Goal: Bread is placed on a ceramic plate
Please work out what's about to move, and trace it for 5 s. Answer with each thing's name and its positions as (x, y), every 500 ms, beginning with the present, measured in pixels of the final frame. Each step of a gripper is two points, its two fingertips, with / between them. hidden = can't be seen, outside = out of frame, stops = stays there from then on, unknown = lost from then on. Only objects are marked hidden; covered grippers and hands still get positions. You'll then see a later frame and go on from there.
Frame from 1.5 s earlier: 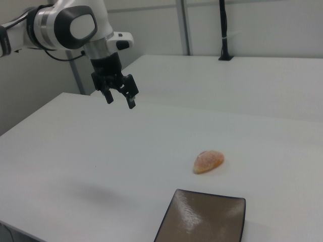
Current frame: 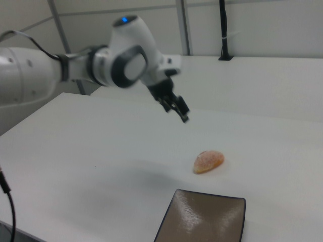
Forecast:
bread roll: (208, 162) (208, 162) (209, 162) (210, 161) (210, 157) (209, 150) (204, 183) (202, 197) (200, 210) (198, 223) (198, 223)
gripper: (187, 122)/(171, 112) (208, 150)/(195, 138) (217, 162)/(203, 151) (216, 165)/(207, 157) (216, 156)/(210, 152) (215, 148)/(208, 144) (213, 184)/(203, 179) (208, 210)/(192, 201) (212, 206)/(188, 192) (200, 161)/(178, 146) (156, 115)/(136, 105)

